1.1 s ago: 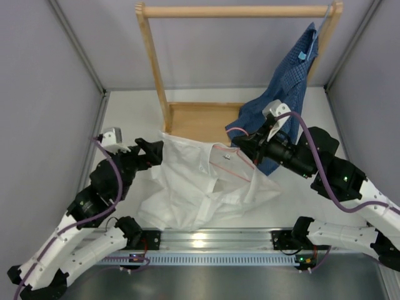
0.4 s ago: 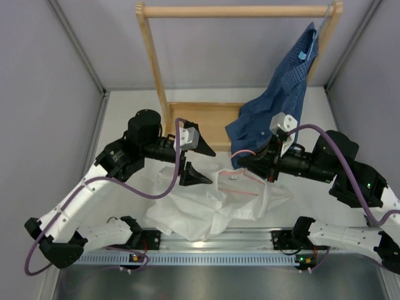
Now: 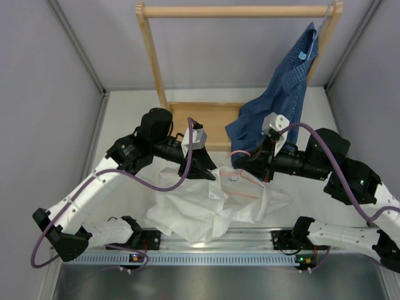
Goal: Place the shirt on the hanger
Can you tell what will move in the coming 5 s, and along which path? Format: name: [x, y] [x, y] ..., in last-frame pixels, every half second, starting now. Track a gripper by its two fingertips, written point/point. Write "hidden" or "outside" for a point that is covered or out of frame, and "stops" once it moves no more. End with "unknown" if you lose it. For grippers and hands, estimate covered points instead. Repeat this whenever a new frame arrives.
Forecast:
white shirt: [209, 201] [206, 201] [203, 201] [203, 201] [204, 200] [209, 197] [217, 174] [238, 122] [238, 133] [232, 133] [225, 126]
pink hanger: [239, 182] [234, 187] [230, 191] [231, 191] [231, 186] [233, 173] [241, 137] [249, 60] [236, 78] [233, 74] [228, 63]
robot's left gripper: [217, 170]/[216, 178] [215, 177]/[215, 177] [208, 181]/[208, 181] [209, 181]/[209, 181] [209, 176]/[209, 177] [206, 153]/[207, 169] [133, 115]/[159, 123] [115, 164]/[139, 167] [112, 165]/[135, 165] [112, 165]/[136, 165] [109, 164]/[134, 159]
robot's right gripper: [233, 163]/[234, 162] [236, 174]/[241, 159] [264, 207]/[267, 192] [252, 205]/[253, 197] [243, 197]/[243, 195] [248, 184]/[248, 183] [260, 155]/[261, 154] [268, 75]/[269, 75] [248, 89]/[250, 88] [231, 86]/[232, 85] [233, 49]/[234, 49]

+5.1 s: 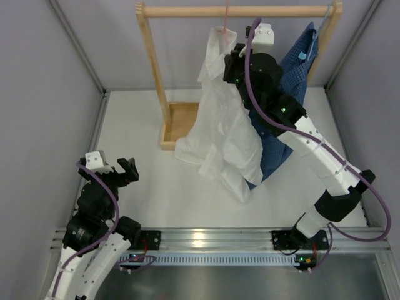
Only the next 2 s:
white shirt: [224, 123] [219, 130] stops
pink hanger: [226, 59] [221, 74] stops
robot's right gripper: [226, 57]/[227, 57] [222, 81]/[250, 80] [274, 143]/[301, 138] [292, 156]/[321, 156] [293, 156]/[321, 158]

